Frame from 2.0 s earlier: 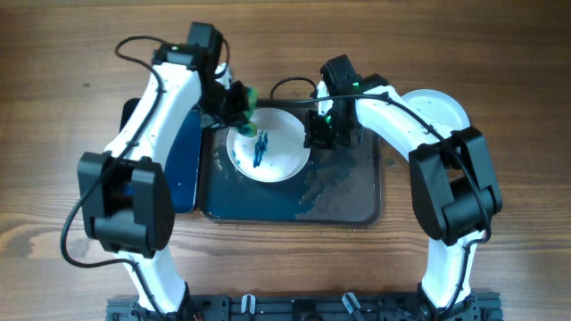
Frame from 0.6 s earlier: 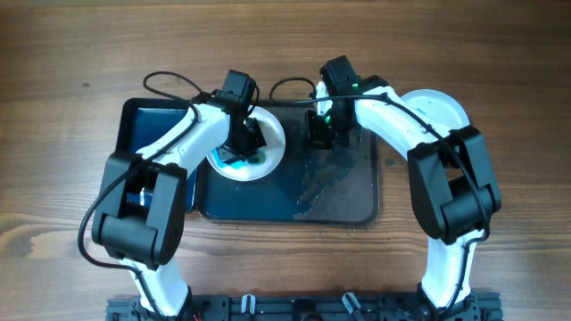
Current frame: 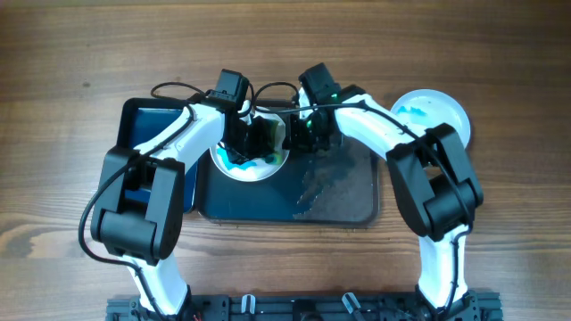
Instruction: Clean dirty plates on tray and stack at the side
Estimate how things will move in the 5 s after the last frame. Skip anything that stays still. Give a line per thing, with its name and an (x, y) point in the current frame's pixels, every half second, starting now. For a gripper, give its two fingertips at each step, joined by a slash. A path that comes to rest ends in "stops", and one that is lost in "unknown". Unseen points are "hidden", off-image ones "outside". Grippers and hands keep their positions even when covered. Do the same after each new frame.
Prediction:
white plate with blue stain: (250, 145) (250, 144) (252, 142) (249, 145) (253, 146) (293, 98) (302, 96) (384, 76) (432, 89) (430, 126) (430, 126)
green sponge: (269, 143) (263, 144) (272, 134) (231, 150) (240, 93) (178, 63) (175, 63) (172, 64) (166, 66) (160, 80) (163, 131)
robot's left gripper: (270, 153)/(270, 153) (232, 151)/(232, 151) (263, 143)/(263, 143) (232, 149)/(232, 149) (239, 103)/(239, 103) (185, 78)/(185, 78) (180, 78)/(181, 78) (180, 79)/(180, 78) (170, 82)/(170, 82) (157, 95)/(157, 95) (163, 148)/(163, 148)
robot's right gripper: (285, 147)/(288, 148) (286, 148)/(287, 148) (287, 147)/(287, 148) (286, 148)/(286, 148) (294, 149)/(294, 149) (341, 95)/(341, 95) (330, 95)/(330, 95) (351, 98)/(351, 98) (476, 128)/(477, 128) (446, 129)/(460, 143) (402, 92)/(421, 102)

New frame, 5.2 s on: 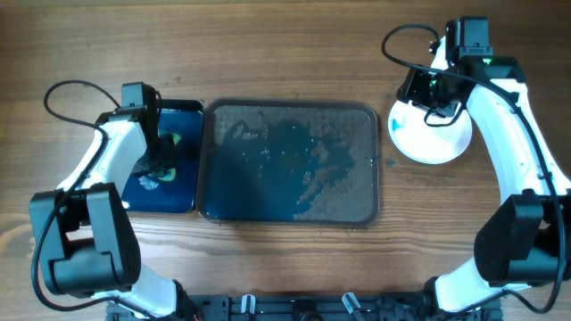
robot's left gripper: (146, 168)/(167, 163) (142, 110)/(184, 97) (145, 107)/(187, 94) (145, 107)/(187, 94) (146, 108)/(188, 94) (146, 108)/(188, 94) (146, 108)/(188, 94) (147, 112)/(188, 98) (145, 130)/(193, 131) (138, 164)/(187, 164) (139, 172)/(187, 169)
robot's right gripper: (399, 93)/(419, 101) (421, 71)/(445, 78) (458, 50)/(514, 66) (452, 38)/(508, 51) (409, 137)/(467, 120) (394, 171)/(442, 158) stops

